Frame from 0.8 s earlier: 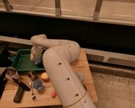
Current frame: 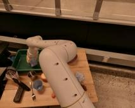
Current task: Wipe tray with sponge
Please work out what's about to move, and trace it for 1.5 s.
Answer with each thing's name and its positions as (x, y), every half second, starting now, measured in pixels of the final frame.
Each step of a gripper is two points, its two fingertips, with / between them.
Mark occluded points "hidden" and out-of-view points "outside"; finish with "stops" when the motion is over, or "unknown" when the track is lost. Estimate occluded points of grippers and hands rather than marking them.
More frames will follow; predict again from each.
blue sponge: (34, 63) (38, 64) (35, 61) (31, 62)
robot's right gripper: (33, 60)/(34, 60) (36, 63)/(37, 63) (35, 57)/(36, 57) (29, 59)/(29, 59)

